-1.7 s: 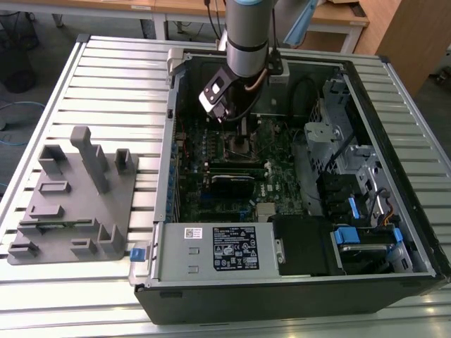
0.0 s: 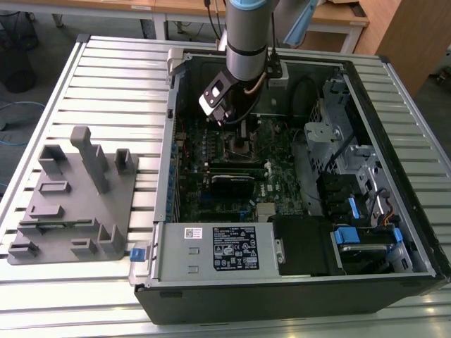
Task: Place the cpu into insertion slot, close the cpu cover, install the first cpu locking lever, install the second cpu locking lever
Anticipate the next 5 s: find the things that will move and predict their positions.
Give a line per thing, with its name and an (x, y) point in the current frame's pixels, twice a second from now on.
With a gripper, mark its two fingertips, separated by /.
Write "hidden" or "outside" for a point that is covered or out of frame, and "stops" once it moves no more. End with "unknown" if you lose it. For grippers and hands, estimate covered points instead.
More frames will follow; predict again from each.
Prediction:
black robot gripper: (239, 146)/(240, 144) (239, 146)/(240, 144) (239, 146)/(240, 144) (239, 146)/(240, 144) (239, 146)/(240, 143) (239, 144)/(240, 141) (240, 142)/(240, 139) (240, 142)/(240, 139) (240, 141)/(240, 138) (240, 138)/(241, 135) (240, 135)/(241, 132)

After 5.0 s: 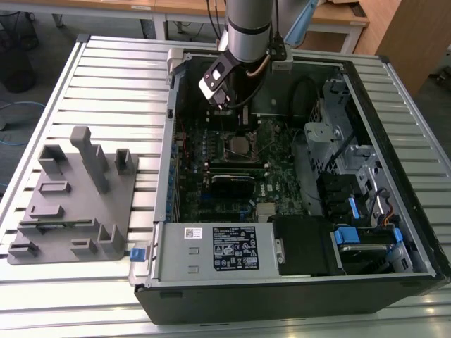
black robot gripper: (240, 135)/(241, 132) (240, 135)/(241, 132) (240, 135)/(241, 132) (241, 134)/(241, 132) (241, 134)/(241, 131) (241, 133)/(242, 131) (241, 133)/(242, 130) (241, 131)/(242, 128) (242, 129)/(242, 127) (242, 128)/(242, 125) (242, 125)/(243, 122)

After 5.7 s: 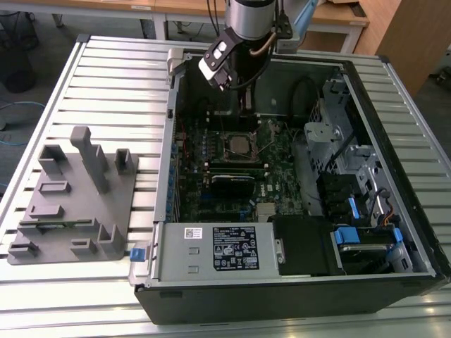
black robot gripper: (242, 122)/(243, 119) (243, 119)/(244, 116) (243, 118)/(244, 115) (244, 118)/(245, 115) (247, 119)/(248, 116) (250, 120)/(251, 117) (252, 120)/(253, 117) (252, 120)/(253, 117) stops

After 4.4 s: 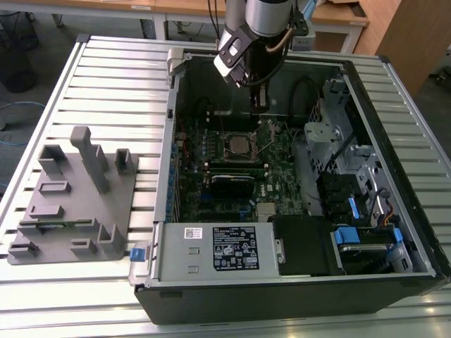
black robot gripper: (255, 120)/(256, 117) (256, 120)/(256, 117) (257, 120)/(258, 117) (259, 120)/(260, 117) (261, 120)/(262, 118) (263, 120)/(264, 118) (268, 121)/(268, 118) (273, 121)/(274, 118) (278, 122)/(279, 119) (282, 122)/(283, 119) (284, 123)/(285, 120)

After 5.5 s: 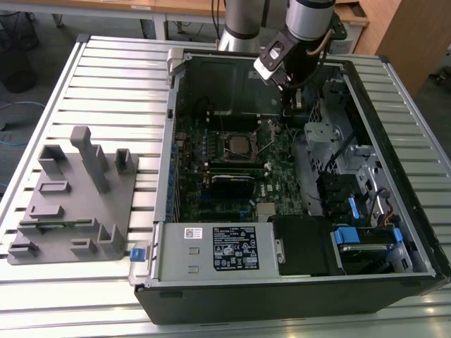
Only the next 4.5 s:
black robot gripper: (285, 123)/(286, 120) (285, 125)/(285, 122) (283, 128)/(284, 125) (282, 130)/(283, 128) (282, 131)/(283, 129) (282, 132)/(283, 129) (282, 132)/(283, 129) (282, 132)/(283, 130) (280, 132)/(281, 129) (278, 132)/(278, 129)

